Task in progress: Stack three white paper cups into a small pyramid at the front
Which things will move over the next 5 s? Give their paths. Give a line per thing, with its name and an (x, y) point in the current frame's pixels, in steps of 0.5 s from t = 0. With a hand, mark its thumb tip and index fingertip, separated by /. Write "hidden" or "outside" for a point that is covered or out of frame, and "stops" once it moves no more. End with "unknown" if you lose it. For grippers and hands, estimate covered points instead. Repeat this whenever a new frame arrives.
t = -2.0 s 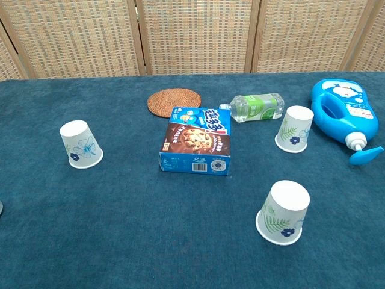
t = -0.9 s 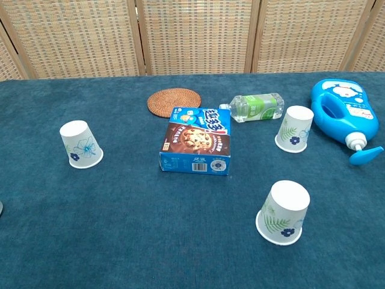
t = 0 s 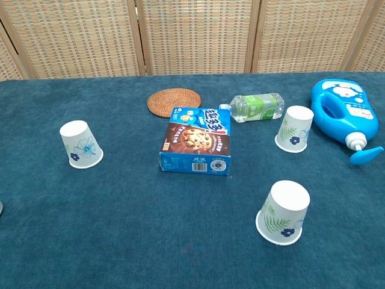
white paper cup with blue flower print: (82, 144) (82, 144) (82, 144) (82, 144) (82, 144) (85, 140) (127, 112) (192, 109) (221, 134) (238, 154) (214, 173)
left robot hand: outside (13, 140)/(40, 98) (36, 144)/(61, 105) (55, 149)/(79, 111) (68, 154)/(88, 124) (77, 145)/(89, 118) (117, 119)/(132, 89) (181, 115)/(199, 83) (209, 138)/(231, 106) (227, 157)/(249, 127) (203, 176)/(229, 147)

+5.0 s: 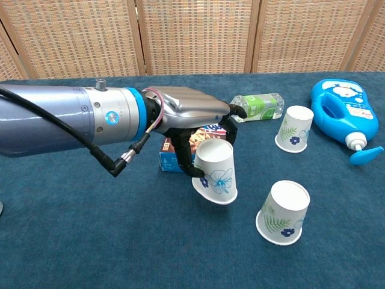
white paper cup with blue flower print: (215, 172) (209, 191) (215, 201) (220, 214) stops
left robot hand: (203, 175)/(229, 146) (197, 194)/(224, 166) (201, 205)/(230, 175) (204, 208)/(239, 174) (171, 175)/(211, 128) (91, 113)/(123, 56) outside outside outside outside outside
right robot hand: outside outside outside outside outside outside outside outside (374, 104)/(356, 58) (326, 124)/(299, 82) (312, 131)/(288, 96)

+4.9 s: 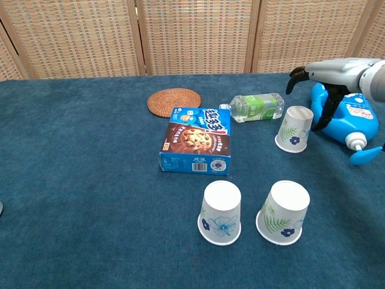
white paper cup with green fern print: (294, 129) (294, 129) (295, 130) (289, 114) (266, 132) (264, 132) (273, 140) (278, 157) (275, 171) (272, 170) (268, 180)
right robot hand: (312, 129)/(287, 93) (310, 136)/(292, 107) (306, 135)/(294, 110) (302, 120)/(287, 94) (283, 138)/(261, 109) (283, 139)/(258, 109) (294, 149)/(266, 117) (299, 165)/(268, 135) (297, 178)/(265, 149) (294, 177)/(260, 149) (291, 187)/(254, 158)

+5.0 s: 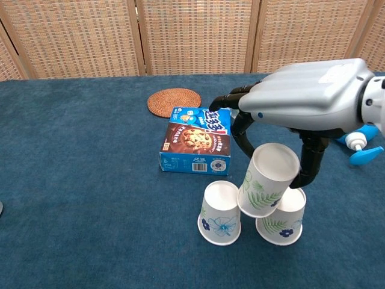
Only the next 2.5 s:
white paper cup with green fern print: (268, 180) (269, 181) (259, 179) stops
right robot hand: (291, 187)/(254, 158) (291, 188)/(254, 160) (285, 181)/(227, 139) (325, 153)/(261, 101) (364, 131)/(318, 73) (384, 123)/(372, 66)

